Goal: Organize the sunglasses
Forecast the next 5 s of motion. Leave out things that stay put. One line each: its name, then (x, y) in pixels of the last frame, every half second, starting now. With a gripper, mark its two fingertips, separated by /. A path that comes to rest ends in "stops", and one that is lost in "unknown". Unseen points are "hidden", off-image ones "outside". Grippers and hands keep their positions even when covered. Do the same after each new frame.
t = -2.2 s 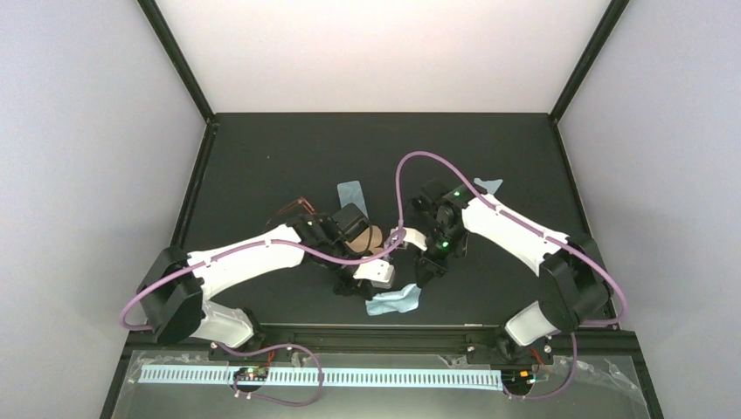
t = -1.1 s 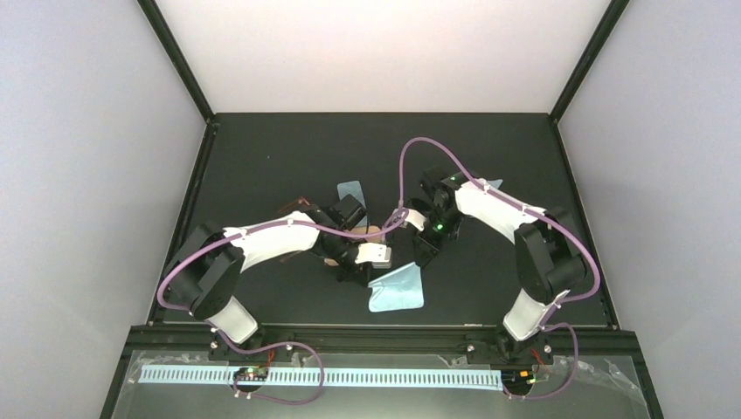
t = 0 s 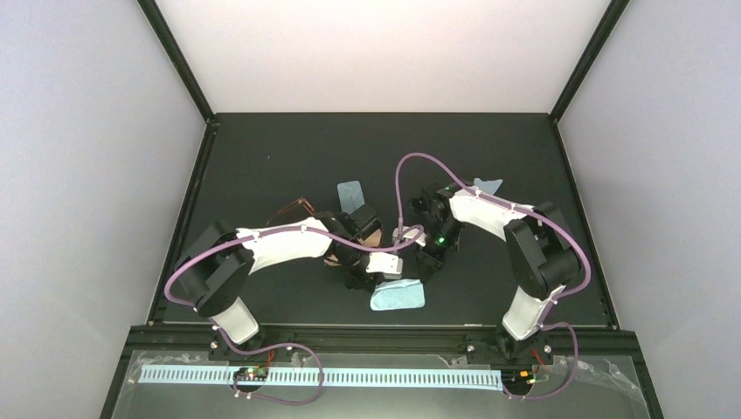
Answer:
left gripper: (372, 291)/(374, 289) (371, 299)/(376, 295) (369, 308)/(377, 296) (367, 309)/(377, 295) (365, 300)/(375, 288) (365, 296)/(374, 286) (366, 295)/(375, 285) (371, 296)/(378, 286) (375, 297)/(382, 287) (377, 293)/(383, 287) (379, 290)/(382, 287)

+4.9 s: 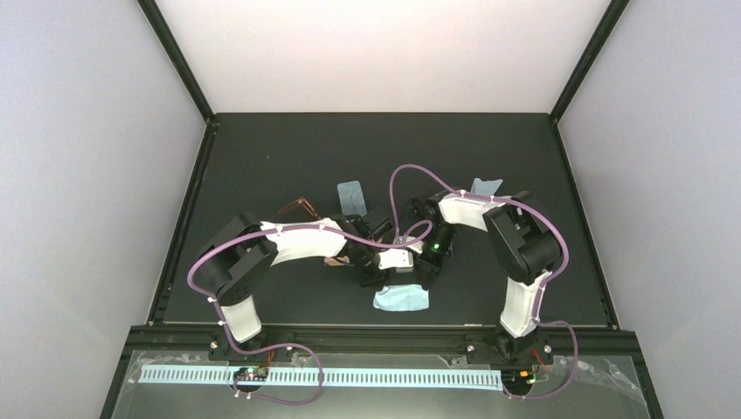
light blue cleaning cloth: (402, 297) (404, 297) (406, 297) (406, 297) (406, 297) (406, 297) (406, 296) (401, 283) (394, 271) (386, 266) (375, 261)
left gripper: (379, 291)/(382, 287) (379, 289)/(382, 287) (379, 288)/(383, 285) (379, 291)/(385, 284) (380, 290)/(385, 284) (381, 288)/(384, 285) (381, 286)/(384, 284) (377, 277)/(380, 275) (368, 272)/(372, 270) (359, 271)/(362, 270) (348, 267)/(351, 266)
right gripper: (423, 287)/(427, 289) (426, 287)/(430, 290) (430, 288)/(434, 291) (430, 288)/(434, 291) (430, 288)/(434, 291) (430, 288)/(434, 290) (429, 287)/(432, 288) (423, 276)/(427, 277) (416, 265)/(420, 266) (408, 258)/(411, 259) (394, 254)/(398, 255)

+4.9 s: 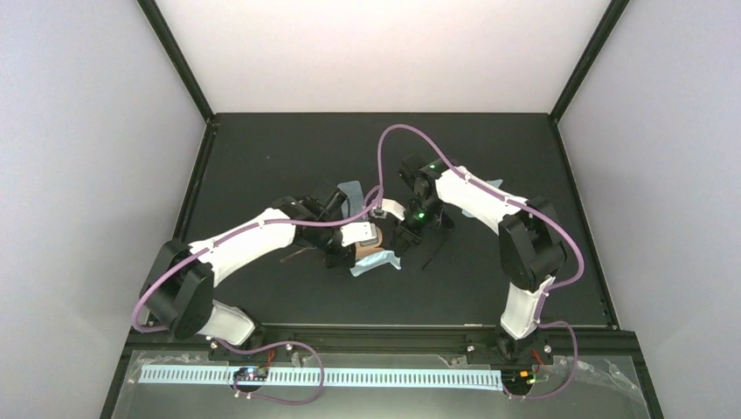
light blue cleaning cloth: (376, 262) (364, 259) (358, 258) (355, 255) stops
left gripper: (350, 267)/(353, 266) (335, 264)/(338, 263) (329, 258)/(332, 256) (326, 254)/(329, 252) (325, 253)/(329, 251) (325, 253)/(329, 251) (325, 253)/(329, 251) (325, 254)/(329, 251) (324, 257)/(332, 250) (324, 257)/(333, 249) (319, 250)/(330, 240)
right gripper: (396, 255)/(399, 256) (385, 251)/(388, 252) (381, 245)/(385, 247) (379, 241)/(382, 242) (379, 240)/(382, 241) (379, 241)/(382, 242) (379, 242)/(382, 243) (378, 243)/(382, 245) (377, 243)/(385, 247) (379, 242)/(388, 246) (398, 231)/(409, 238)

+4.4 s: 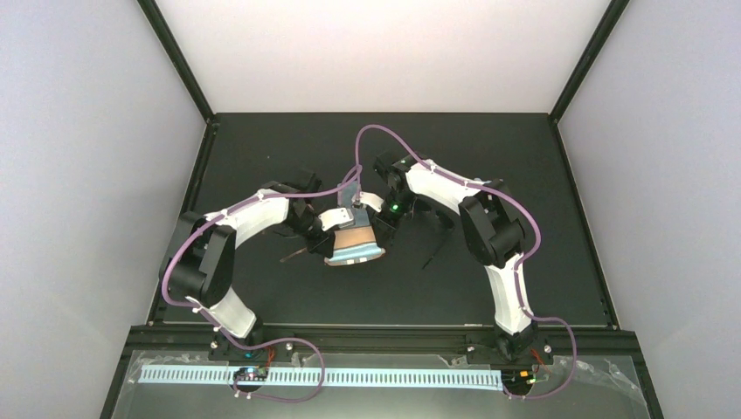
left gripper: (324, 258)/(333, 250) (320, 251)/(331, 242) (316, 244)/(328, 233) (312, 236)/(325, 225) (310, 235)/(324, 224) (300, 232)/(314, 221) (287, 220)/(299, 212) (287, 218)/(300, 210) (287, 217)/(300, 208) (285, 216)/(296, 209) (282, 215)/(293, 209)
right gripper: (376, 243)/(386, 248) (395, 232)/(406, 239) (415, 222)/(427, 230) (434, 211)/(448, 221) (429, 210)/(443, 220) (427, 206)/(441, 215) stops

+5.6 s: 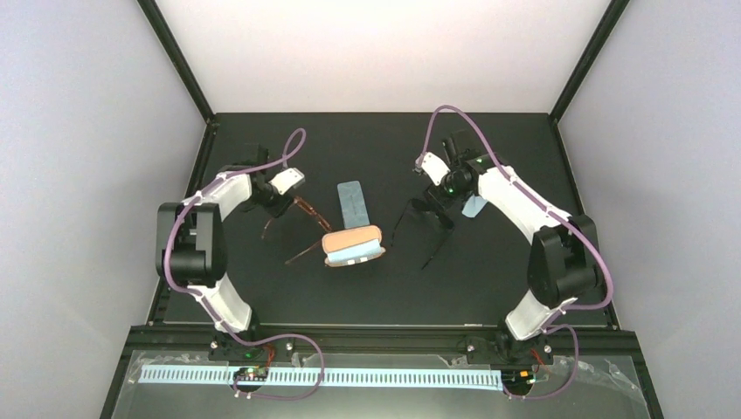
brown sunglasses: (302, 226) (302, 203) (336, 195) (345, 190) (350, 189) (355, 187) (363, 183) (369, 182) (374, 185) (377, 191) (377, 220)
left gripper: (277, 215)/(281, 212) (269, 194)/(273, 192) (302, 188)/(305, 185) (306, 190)/(309, 186) (308, 194)/(316, 188) (311, 200)/(326, 190) (313, 206)/(331, 194) (345, 207)/(358, 202) (360, 212)/(369, 205) (340, 229)/(352, 223) (334, 229)/(338, 178)
right gripper: (431, 199)/(445, 207) (408, 190)/(422, 196) (374, 194)/(387, 196) (360, 197)/(367, 201) (364, 197)/(369, 201) (370, 196)/(374, 199) (378, 193)/(382, 195) (382, 191)/(385, 193) (383, 193)/(387, 195) (387, 198)/(390, 200) (387, 223)/(391, 225)

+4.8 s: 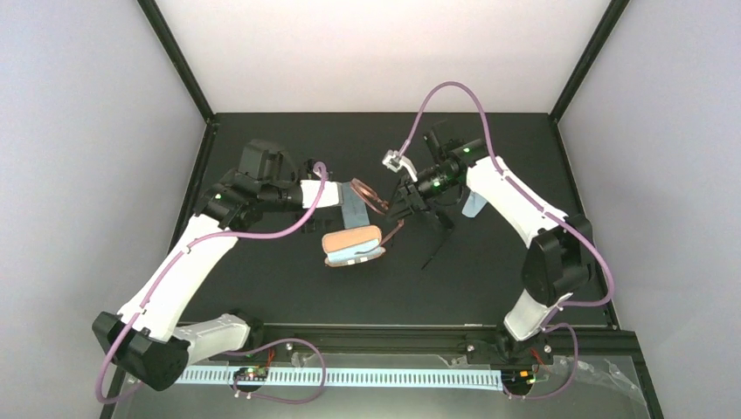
brown sunglasses: (376, 209) (380, 241) (381, 244) (381, 246) (381, 247) (380, 249) (389, 232) (400, 209) (406, 207) (410, 201) (413, 198)
left gripper: (325, 229)/(330, 176) (351, 229)/(355, 182) (358, 241)/(365, 209) (355, 243)/(363, 221) (354, 243)/(361, 229) (356, 240)/(360, 232) (365, 223)/(368, 217) (366, 208)/(368, 203) (369, 207)/(371, 203) (380, 205)/(382, 201) (389, 205)/(390, 200)
right gripper: (388, 214)/(391, 216) (386, 239)/(389, 242) (386, 242)/(389, 244) (386, 243)/(389, 245) (386, 242)/(391, 244) (387, 238)/(395, 241) (407, 212)/(416, 216) (426, 205)/(436, 211) (440, 203)/(450, 208) (438, 201)/(448, 206) (434, 199)/(443, 203)

